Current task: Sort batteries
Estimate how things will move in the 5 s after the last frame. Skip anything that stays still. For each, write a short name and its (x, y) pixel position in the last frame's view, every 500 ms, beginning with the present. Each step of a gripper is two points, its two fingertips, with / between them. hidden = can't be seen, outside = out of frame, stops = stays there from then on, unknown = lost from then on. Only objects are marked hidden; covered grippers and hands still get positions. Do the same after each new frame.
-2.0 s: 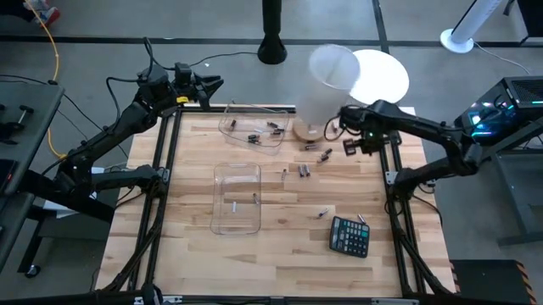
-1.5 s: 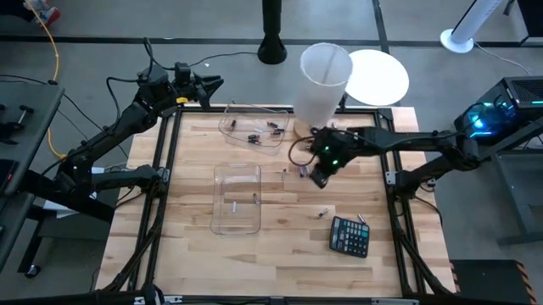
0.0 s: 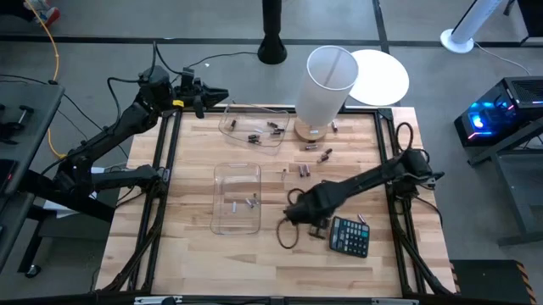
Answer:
silver battery: (249, 202) (249, 202) (249, 202) (249, 202) (246, 206) (242, 209) (238, 213) (235, 216) stops
robot's left gripper: (227, 93)/(228, 95) (229, 96)/(230, 98) (231, 97)/(231, 99) (230, 96)/(231, 99) (230, 97)/(231, 99) (230, 97)/(231, 99) (230, 96)/(231, 99) (231, 97)/(231, 99) (230, 96)/(231, 98) (229, 91)/(229, 94) (230, 171)/(228, 174)
robot's right gripper: (320, 216)/(323, 205) (325, 213)/(321, 203) (325, 215)/(323, 208) (292, 198)/(292, 197) (253, 195)/(253, 193) (281, 199)/(283, 190) (347, 214)/(355, 207) (356, 217)/(365, 214) (358, 218)/(366, 216) (352, 207)/(352, 207) (280, 178)/(280, 178)

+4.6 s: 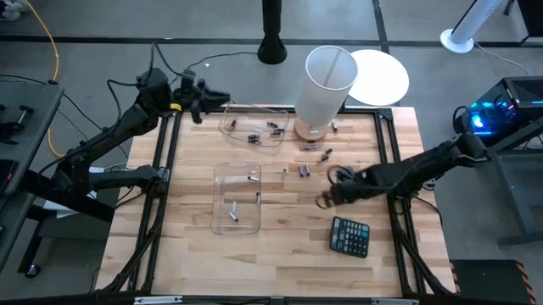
gray battery: (307, 170) hidden hidden hidden hidden hidden hidden hidden hidden (240, 195) (240, 194)
robot's left gripper: (230, 96)/(230, 99) (229, 178)/(228, 180) (220, 160)/(219, 162) (222, 157)/(221, 159) (222, 157)/(222, 159) (222, 154)/(222, 156) (223, 150)/(223, 152) stops
robot's right gripper: (338, 200)/(339, 200) (266, 181)/(266, 181) (252, 192)/(254, 187) (309, 186)/(316, 181) (306, 169)/(313, 168) (316, 173)/(317, 172) (259, 174)/(259, 173) (245, 190)/(248, 185) (300, 188)/(307, 182) (299, 172)/(307, 169) (301, 177)/(303, 176)

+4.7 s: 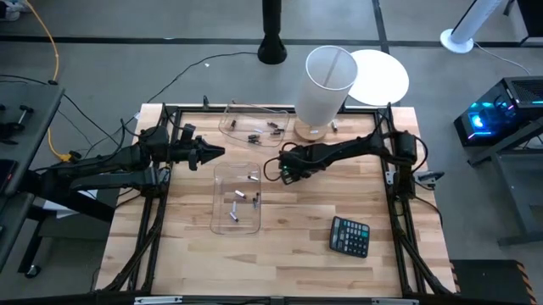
gray battery: hidden (249, 179) (249, 199) stops
robot's right gripper: (295, 176)/(303, 172) (269, 178)/(270, 178) (249, 187)/(253, 182) (281, 170)/(289, 167) (281, 177)/(288, 176) (256, 173)/(256, 173) (248, 182)/(252, 178) (317, 170)/(324, 163) (323, 161)/(325, 152) (322, 167)/(322, 164) (272, 170)/(272, 170)

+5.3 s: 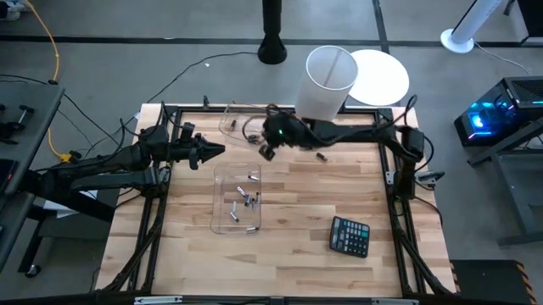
black and copper battery: (322, 157) (322, 157) hidden hidden hidden hidden (262, 121) stops
robot's right gripper: (263, 134)/(264, 133) (266, 150)/(271, 140) (317, 172)/(323, 164) (319, 158)/(325, 152) (304, 180)/(305, 179) (266, 126)/(269, 123) (279, 160)/(286, 152) (301, 150)/(306, 150) (309, 146)/(310, 146) (304, 160)/(304, 160) (316, 149)/(316, 149)

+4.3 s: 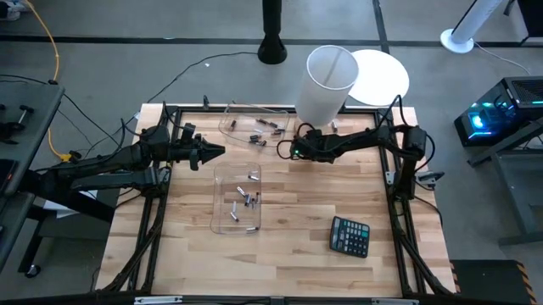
robot's right gripper: (309, 150)/(309, 150) (314, 164)/(314, 164) (306, 146)/(306, 146) (310, 147)/(310, 147) (318, 148)/(318, 148) (310, 151)/(310, 151) (319, 160)/(319, 160) (349, 134)/(349, 134) (351, 134)/(351, 134) (347, 156)/(347, 156) (355, 157)/(355, 157)

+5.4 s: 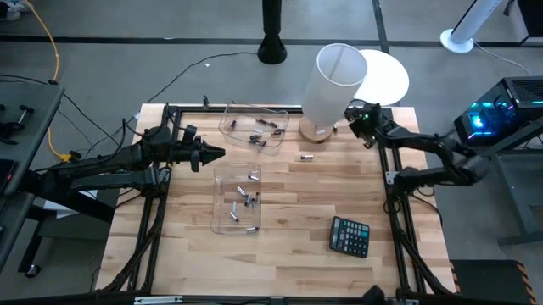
white table lamp: (332, 91) (327, 92) (327, 92) (325, 92) (322, 96) (320, 97) (320, 94) (321, 91) stops
silver and black battery: (334, 127) (334, 127) (334, 127) (335, 130) (335, 134) (333, 137) (332, 139) (330, 140) hidden hidden hidden
robot's right gripper: (349, 125)/(349, 125) (344, 122)/(344, 122) (333, 113)/(333, 113) (332, 122)/(332, 122) (333, 131)/(333, 131) (334, 139)/(334, 139) (346, 136)/(346, 136) (362, 159)/(362, 159) (339, 142)/(339, 142) (329, 144)/(336, 140) (327, 146)/(335, 142)

